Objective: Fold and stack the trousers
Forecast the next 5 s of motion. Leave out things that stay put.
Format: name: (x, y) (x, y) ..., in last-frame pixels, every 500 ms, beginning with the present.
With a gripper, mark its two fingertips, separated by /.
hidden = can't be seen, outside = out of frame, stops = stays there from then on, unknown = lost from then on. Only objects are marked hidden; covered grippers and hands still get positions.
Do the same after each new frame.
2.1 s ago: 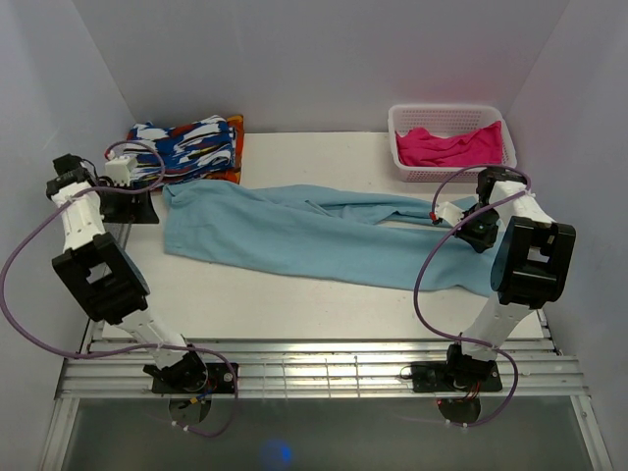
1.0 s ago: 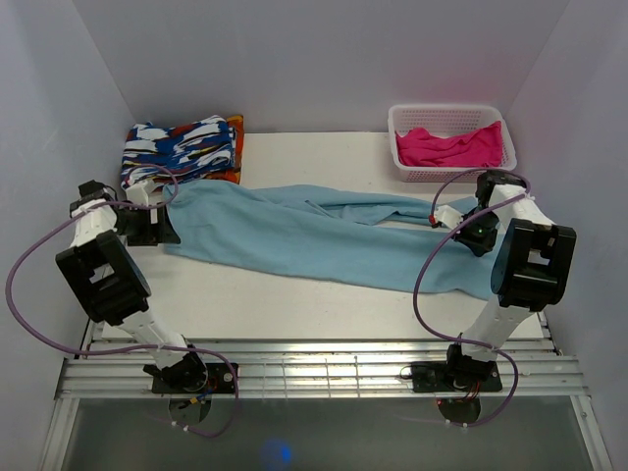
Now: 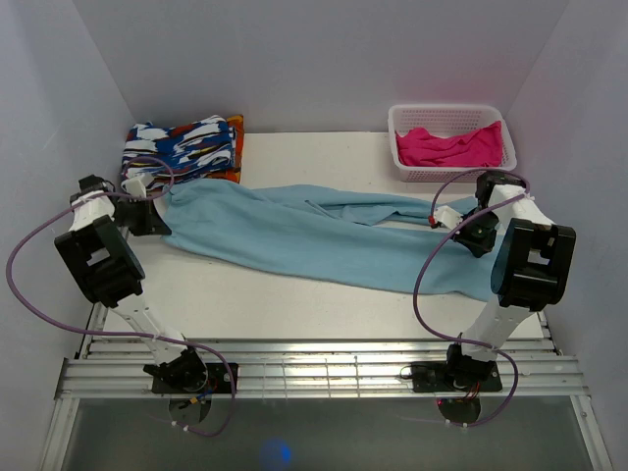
light blue trousers: (324, 237) (331, 229) (314, 269) (316, 270) (315, 269) (308, 262) stops
robot's left gripper: (170, 231)/(170, 231) (125, 199)/(125, 199) (138, 302)/(152, 302) (121, 247)/(143, 241) (166, 234)/(166, 234) (150, 214)/(150, 214) (157, 223)/(157, 223) stops
robot's right gripper: (477, 256)/(477, 256) (479, 242)/(479, 242) (486, 303)/(486, 285) (460, 228)/(471, 205) (444, 227)/(455, 204) (458, 210)/(466, 190) (462, 200)/(475, 190) (452, 206)/(471, 207) (451, 198)/(468, 196) (462, 216)/(462, 216) (478, 209)/(478, 209)

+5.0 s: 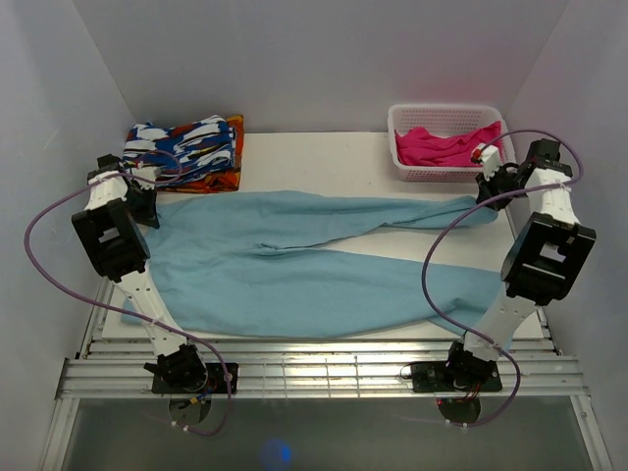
robot's left gripper: (158, 226)/(158, 226) (157, 227)/(157, 227) (156, 227)/(160, 227) (156, 228)/(162, 229) (156, 228)/(162, 229) (157, 229)/(161, 229) (159, 228)/(159, 228) (154, 227)/(163, 227) (155, 229)/(172, 229) (152, 222)/(169, 221) (154, 225)/(172, 225)
robot's right gripper: (478, 202)/(478, 202) (479, 263)/(485, 247) (500, 201)/(510, 186) (455, 245)/(469, 232) (461, 226)/(476, 214) (461, 231)/(461, 231) (488, 209)/(488, 209) (492, 207)/(496, 205) (475, 242)/(478, 241) (473, 207)/(485, 202) (503, 261)/(524, 255)

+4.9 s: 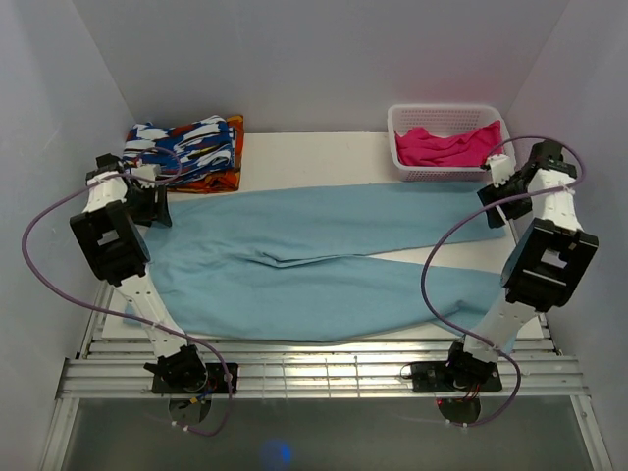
robot's left gripper: (154, 224)/(172, 224) (159, 232)/(177, 232) (152, 240)/(171, 237) (140, 247)/(150, 244) (134, 244)/(147, 242) (157, 248)/(175, 246) (153, 228)/(153, 228) (145, 215)/(160, 218) (159, 203)/(171, 205) (168, 222)/(173, 223) (149, 177)/(165, 182)
robot's right gripper: (490, 226)/(510, 216) (499, 313)/(521, 315) (500, 332)/(522, 333) (520, 329)/(521, 329) (524, 290)/(525, 289) (516, 289)/(521, 287) (502, 293)/(509, 290) (495, 242)/(519, 228) (451, 227)/(460, 221) (460, 248)/(467, 243) (476, 202)/(495, 186)

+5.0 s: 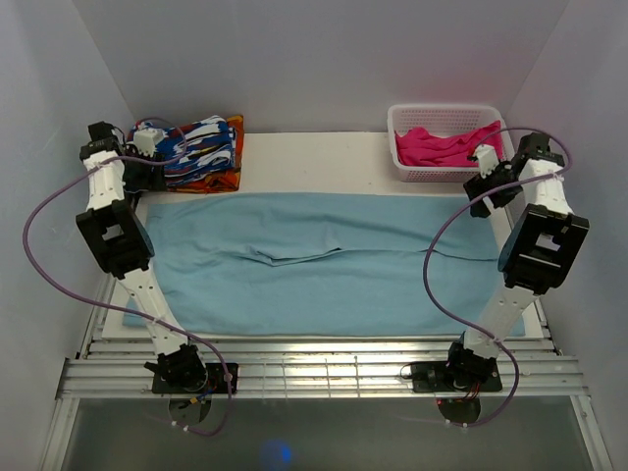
light blue trousers: (322, 266) (322, 266) (322, 266) (322, 266) (323, 265) (322, 254) (321, 274) (319, 288) (322, 265) (326, 258) (327, 263)
robot's left gripper: (152, 186)/(168, 190) (158, 203)/(172, 208) (167, 210)/(168, 212) (167, 210)/(169, 212) (166, 209)/(168, 211) (142, 189)/(145, 190) (127, 251)/(130, 252) (141, 294)/(143, 295) (158, 264)/(160, 265) (142, 235)/(144, 236) (146, 266)/(160, 273)
robot's right gripper: (472, 216)/(490, 201) (467, 203)/(484, 189) (467, 205)/(480, 187) (466, 210)/(482, 198) (473, 201)/(473, 201) (504, 171)/(505, 171) (516, 253)/(517, 252) (496, 309)/(496, 308) (500, 269)/(500, 269) (514, 252)/(515, 251) (502, 295)/(515, 272)

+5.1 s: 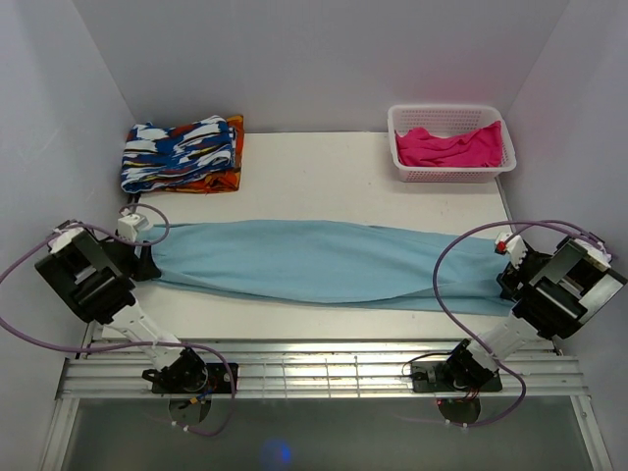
robot's left gripper: (143, 264)/(160, 273) (104, 228)/(127, 243) (172, 263)/(182, 266) (171, 262)/(180, 264) (167, 261)/(177, 263) (166, 260)/(176, 263) (156, 254)/(176, 260) (129, 229)/(154, 231) (168, 218)/(186, 226) (268, 261)/(273, 274) (281, 269)/(286, 289)
robot's right gripper: (503, 295)/(516, 272) (539, 256)/(557, 231) (517, 262)/(535, 254) (493, 254)/(507, 250) (499, 259)/(500, 258) (506, 233)/(506, 233) (497, 247)/(518, 236) (450, 292)/(461, 280) (461, 303)/(469, 290) (432, 193)/(441, 184) (350, 198)/(355, 193)

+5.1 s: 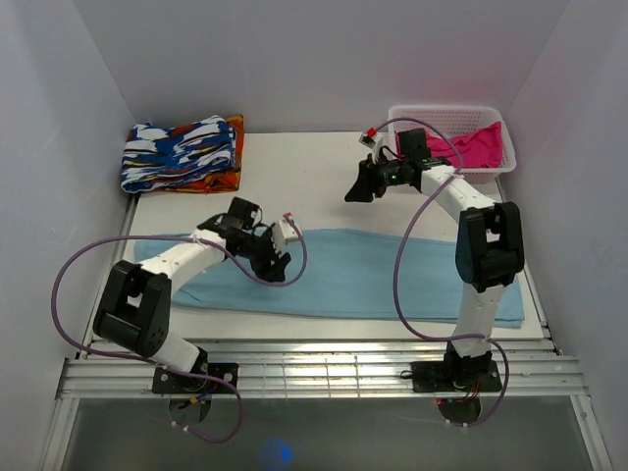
robot's left gripper: (279, 260)/(285, 280) (262, 223)/(269, 237) (267, 243)/(267, 243) (264, 268)/(264, 268) (262, 271)/(262, 271) (263, 260)/(265, 270) (272, 245)/(274, 252) (271, 263)/(272, 267) (264, 255)/(268, 262) (267, 250)/(272, 258) (269, 245)/(274, 254)
robot's right gripper: (345, 198)/(350, 193) (323, 200)/(328, 196) (320, 197)/(326, 192) (310, 180)/(317, 175) (284, 242)/(293, 241) (303, 264)/(308, 263) stops

